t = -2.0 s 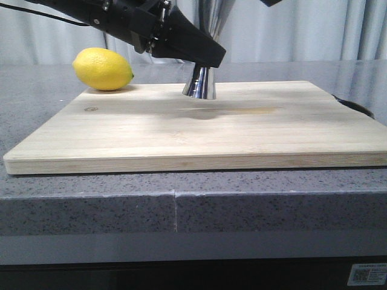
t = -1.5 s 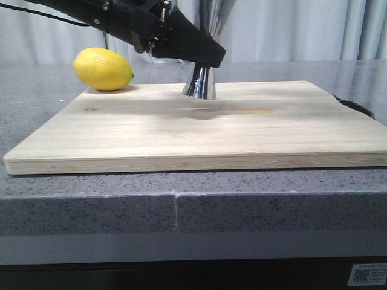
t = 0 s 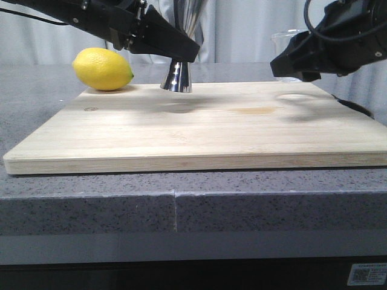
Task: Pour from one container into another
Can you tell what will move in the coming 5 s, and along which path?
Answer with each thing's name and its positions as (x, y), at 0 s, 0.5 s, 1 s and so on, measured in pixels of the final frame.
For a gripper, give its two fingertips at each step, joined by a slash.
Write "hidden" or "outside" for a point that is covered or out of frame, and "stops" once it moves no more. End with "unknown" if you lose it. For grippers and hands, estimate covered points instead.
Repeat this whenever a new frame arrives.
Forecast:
small clear glass beaker: (291, 56) (294, 60) (289, 75) stops
robot's right gripper: (277, 68)/(298, 59) (277, 72)/(299, 64) (271, 86)/(292, 79) (273, 85)/(294, 79) (274, 85)/(295, 79) (274, 85)/(295, 79) (274, 85)/(295, 79) (274, 85)/(295, 79) (274, 85)/(295, 79) (273, 84)/(297, 77) (272, 86)/(299, 79)

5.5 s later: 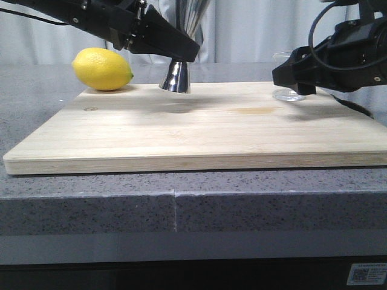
steel double-cone jigger: (183, 41) (183, 40) (181, 38) (177, 28) (173, 19) (172, 13) (170, 4) (162, 14) (155, 23) (149, 29) (144, 35)
robot's left gripper: (194, 53)/(195, 54) (195, 53)/(195, 53) (193, 51)/(194, 51) (181, 40)/(182, 40) (184, 30)/(185, 30) (185, 26)/(186, 26) (181, 11)/(182, 10) (166, 5)/(167, 4) (160, 25)/(161, 25) (161, 35)/(162, 36) (156, 45)/(158, 46)
robot's right gripper: (278, 78)/(306, 70) (292, 79)/(321, 72) (317, 54)/(351, 46) (334, 24)/(371, 15) (335, 28)/(372, 19) (336, 30)/(372, 21) (336, 31)/(373, 22) (336, 34)/(373, 24) (337, 35)/(373, 25) (338, 40)/(375, 31) (339, 42)/(376, 33)

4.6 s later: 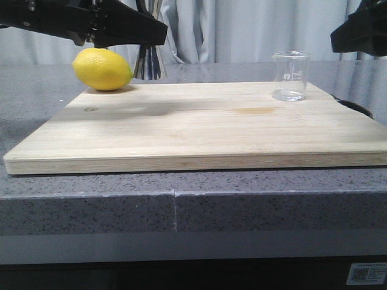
steel double-cone jigger: (149, 28) (143, 37) (144, 46) (146, 50) (146, 58) (145, 63) stops
robot's left gripper: (162, 32)/(163, 33) (156, 45)/(158, 46) (158, 61)/(159, 62) (159, 60)/(161, 61) (158, 72)/(159, 74) (158, 72)/(159, 74) (158, 72)/(159, 74) (158, 72)/(159, 74) (158, 73)/(159, 74) (157, 75)/(159, 76) (156, 79)/(159, 81)

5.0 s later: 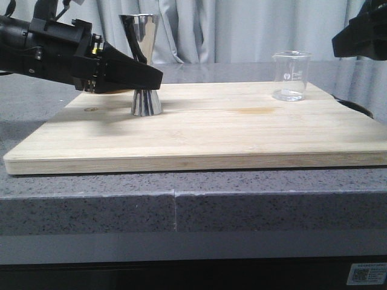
robot's left gripper: (156, 79)/(159, 81) (155, 82)/(159, 83) (147, 89)/(150, 90) (133, 79)/(135, 80) (123, 69)/(125, 69) (71, 7)/(73, 4) outside outside outside outside outside
robot's right gripper: (340, 45)/(377, 35) (340, 45)/(377, 35) (340, 45)/(377, 35) (340, 45)/(377, 35) (340, 45)/(377, 35) (340, 45)/(377, 35) outside outside outside outside outside

